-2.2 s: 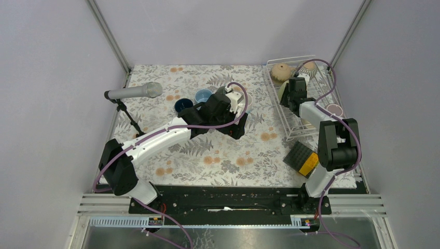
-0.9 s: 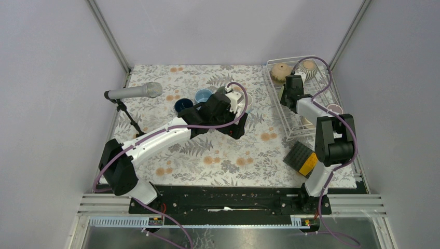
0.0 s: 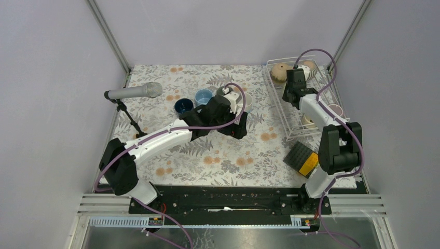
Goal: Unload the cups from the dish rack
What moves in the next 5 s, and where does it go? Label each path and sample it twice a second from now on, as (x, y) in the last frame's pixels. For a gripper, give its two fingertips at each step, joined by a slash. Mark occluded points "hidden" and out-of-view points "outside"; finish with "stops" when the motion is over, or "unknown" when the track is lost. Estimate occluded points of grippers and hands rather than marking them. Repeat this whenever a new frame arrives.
light green mug: hidden (288, 83) (275, 86) (257, 97) (247, 105) (242, 108) (239, 111) (237, 114) (235, 117) (225, 126) (212, 128)
robot's left gripper: (229, 126)/(246, 133) (231, 129)/(248, 130) (229, 123)/(239, 116) (233, 117)/(236, 108) (235, 115)/(236, 106) (236, 113)/(236, 106) (236, 110)/(236, 107) (237, 107)/(237, 107) (234, 115)/(235, 115) (226, 127)/(228, 127) (216, 127)/(218, 127)
robot's right gripper: (289, 97)/(291, 97) (291, 91)/(294, 92) (270, 97)/(273, 98) (251, 110)/(254, 111) (244, 116)/(246, 117) (239, 120)/(240, 121) (237, 121)/(238, 122) (236, 120)/(239, 123) (246, 118)/(258, 124) (254, 112)/(270, 118) (253, 112)/(269, 117)

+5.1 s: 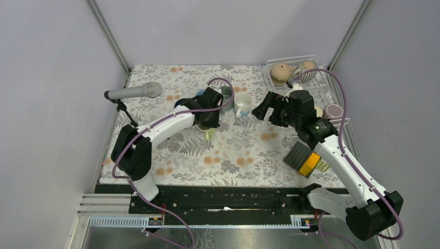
light green mug: (208, 128) (203, 122) (200, 121) (200, 120) (200, 120) (200, 120) (200, 120) hidden hidden hidden hidden
robot's left gripper: (215, 126)/(216, 126) (209, 120)/(211, 120) (207, 120)/(208, 120) (205, 117)/(210, 118) (202, 114)/(215, 116) (213, 110)/(232, 116) (225, 117)/(243, 126) (223, 121)/(241, 130) stops
robot's right gripper: (253, 111)/(269, 116) (253, 112)/(269, 116) (252, 113)/(269, 117) (251, 112)/(268, 116) (250, 110)/(267, 114) (252, 107)/(269, 112) (274, 100)/(293, 109) (294, 99)/(313, 109) (305, 103)/(323, 113) stops

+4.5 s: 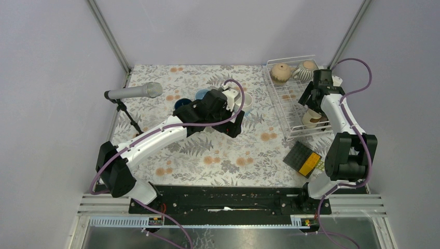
cream cup: (313, 116) (313, 116) (311, 117) (308, 116) (299, 106) (275, 101) (258, 109) (252, 109) (250, 109) stops
robot's left gripper: (223, 122)/(240, 131) (223, 122)/(240, 131) (223, 122)/(240, 131) (222, 121)/(240, 130) (224, 122)/(241, 128) (230, 118)/(246, 119) (234, 115)/(246, 113) (240, 111)/(246, 106) (246, 107)/(247, 104) stops
robot's right gripper: (305, 105)/(323, 115) (306, 107)/(324, 116) (305, 109)/(322, 118) (305, 110)/(319, 117) (298, 99)/(312, 106) (274, 94)/(286, 102) (258, 103)/(265, 113) (253, 102)/(256, 111) (251, 102)/(252, 111) stops

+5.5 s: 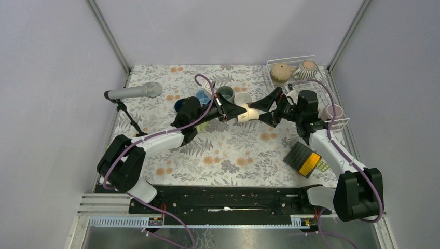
cream cup: (248, 113) (248, 109) (248, 104) (241, 100) hidden hidden (225, 94) (225, 95) (225, 95) (225, 95) hidden
robot's left gripper: (246, 109)/(246, 109) (246, 108)/(247, 108) (250, 104)/(250, 104) (241, 98)/(241, 98) (232, 93)/(233, 93) (234, 91)/(234, 91) (229, 93)/(230, 93) (229, 94)/(230, 94) (228, 94)/(231, 95) (229, 94)/(232, 95) (230, 91)/(243, 96)
robot's right gripper: (251, 105)/(256, 116) (260, 102)/(270, 112) (271, 101)/(285, 111) (273, 103)/(289, 112) stops

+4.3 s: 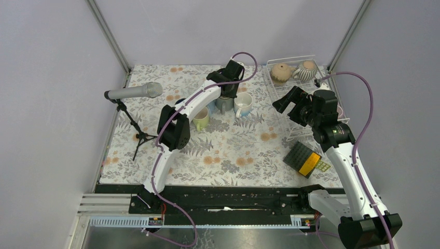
robot's left gripper: (229, 95)/(232, 95) (228, 92)/(237, 95) (237, 97)/(256, 105) (229, 118)/(247, 128) (226, 122)/(244, 134) (227, 124)/(244, 136) (227, 124)/(244, 135) stops
robot's right gripper: (274, 103)/(289, 112) (273, 104)/(289, 113) (277, 105)/(294, 115) (293, 105)/(312, 116) (310, 107)/(326, 118) (316, 108)/(332, 118) (317, 108)/(332, 118) (318, 110)/(329, 117) (320, 114)/(325, 118) (321, 116)/(323, 118) (320, 113)/(323, 115)

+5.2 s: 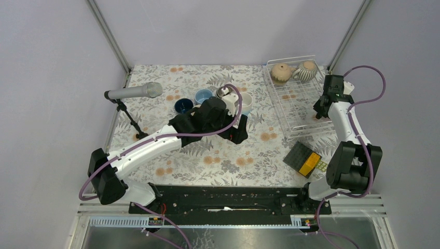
pink mug: hidden hidden (265, 101) (256, 112) (255, 121) (255, 118) (251, 111) (247, 108) (244, 106) (243, 101) (244, 100)
robot's left gripper: (230, 127)/(247, 136) (231, 135)/(248, 140) (229, 137)/(243, 134) (233, 129)/(238, 121) (237, 124)/(238, 115) (237, 127)/(236, 117) (237, 126)/(230, 113) (238, 123)/(230, 109) (238, 113)/(231, 103) (236, 101)/(233, 97) (235, 95)/(234, 94)
robot's right gripper: (319, 111)/(322, 113) (302, 93)/(305, 95) (270, 100)/(273, 101) (253, 116)/(254, 117) (246, 120)/(247, 122) (248, 115)/(249, 117) (247, 107)/(247, 108) (241, 105)/(241, 106) (236, 107)/(236, 108) (242, 101)/(241, 102) (243, 100)/(243, 101)

